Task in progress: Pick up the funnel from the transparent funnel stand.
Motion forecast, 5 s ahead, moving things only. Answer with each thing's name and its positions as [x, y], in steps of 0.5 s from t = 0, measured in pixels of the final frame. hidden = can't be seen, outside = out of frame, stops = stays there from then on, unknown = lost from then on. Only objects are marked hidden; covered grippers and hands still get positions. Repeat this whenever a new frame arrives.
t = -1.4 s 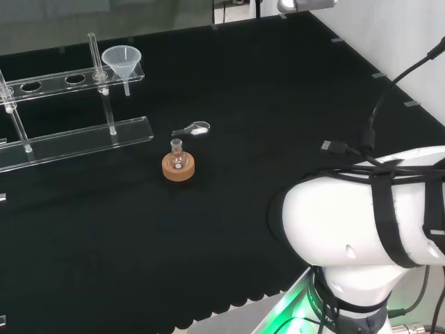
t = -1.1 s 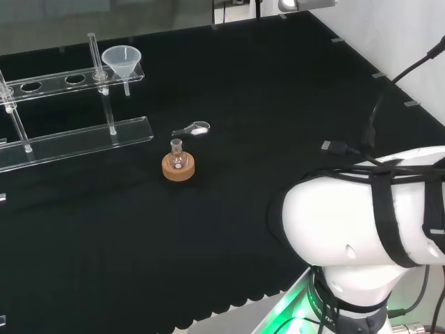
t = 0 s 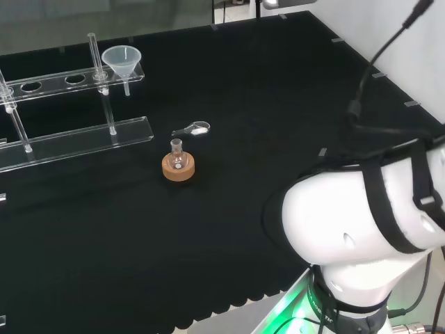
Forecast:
robot's hand: outside outside outside outside [130, 18] [116, 28] [108, 35] [104, 47] [101, 52] [99, 53] [103, 54]

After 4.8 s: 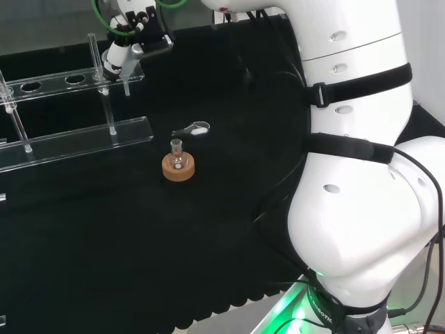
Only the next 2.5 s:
translucent plastic funnel: [122, 64] [122, 64] [124, 66] [125, 60] [126, 42] [129, 20]
robot's hand: [102, 54] [104, 56] [106, 60] [113, 64] [113, 43] [117, 21]

